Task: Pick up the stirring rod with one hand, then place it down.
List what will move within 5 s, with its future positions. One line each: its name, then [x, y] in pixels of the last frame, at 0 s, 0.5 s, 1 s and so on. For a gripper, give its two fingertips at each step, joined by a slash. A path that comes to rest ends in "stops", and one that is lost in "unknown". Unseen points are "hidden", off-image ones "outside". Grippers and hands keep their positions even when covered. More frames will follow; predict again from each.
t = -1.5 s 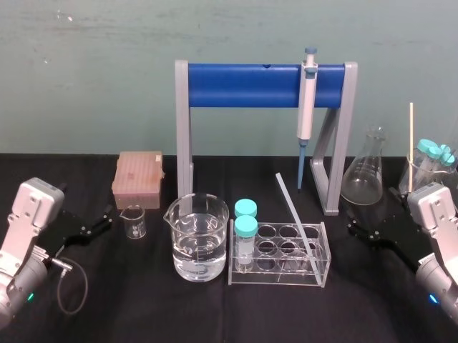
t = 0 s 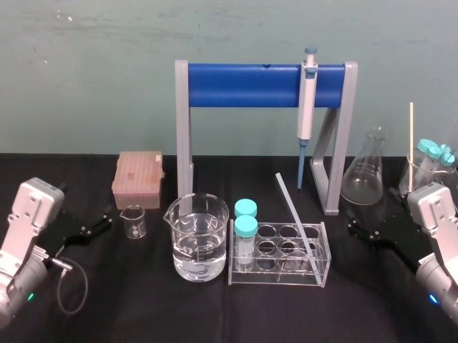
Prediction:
white stirring rod: [299, 229] [299, 229] [299, 229] [299, 229] [299, 229] [299, 229] [299, 229] [299, 229] [300, 228] [300, 223] [299, 211]
robot's right gripper: [348, 214]/[387, 194] [348, 214]/[387, 194] [340, 206]/[379, 183] [297, 201]/[331, 170] [276, 203]/[304, 179] [267, 212]/[292, 193] [267, 212]/[293, 193] [270, 210]/[289, 194] [277, 205]/[285, 199] [281, 204]/[284, 202] [283, 193]/[286, 191]

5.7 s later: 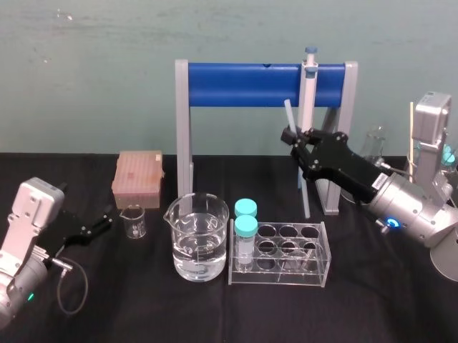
white stirring rod: [298, 159] [310, 154] [311, 169] stops
robot's right gripper: [284, 132]/[287, 130] [297, 134]/[300, 131] [301, 146]/[304, 143] stops

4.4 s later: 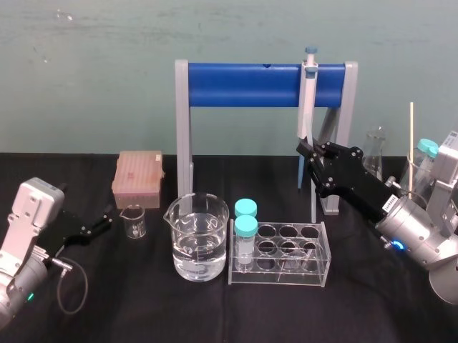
white stirring rod: [311, 169] [311, 169] [310, 171] [309, 182] [309, 192] [307, 200] [303, 211] [302, 219] [302, 220] [301, 223] [300, 226]
robot's right gripper: [300, 145]/[302, 143] [300, 145]/[302, 143] [294, 150]/[297, 147] [293, 165]/[296, 162] [293, 172]/[296, 169] [294, 177]/[296, 174] [287, 190]/[289, 188] [284, 195]/[286, 193] [284, 194]/[286, 192] [277, 197]/[288, 186] [272, 203]/[293, 182]

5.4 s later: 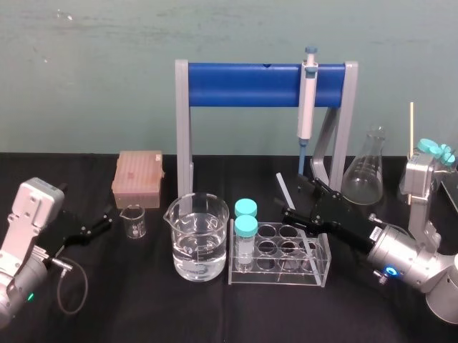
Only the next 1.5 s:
robot's right gripper: [272, 203]/[294, 181] [307, 159]/[339, 142] [344, 182]/[378, 178] [343, 182]/[377, 178]

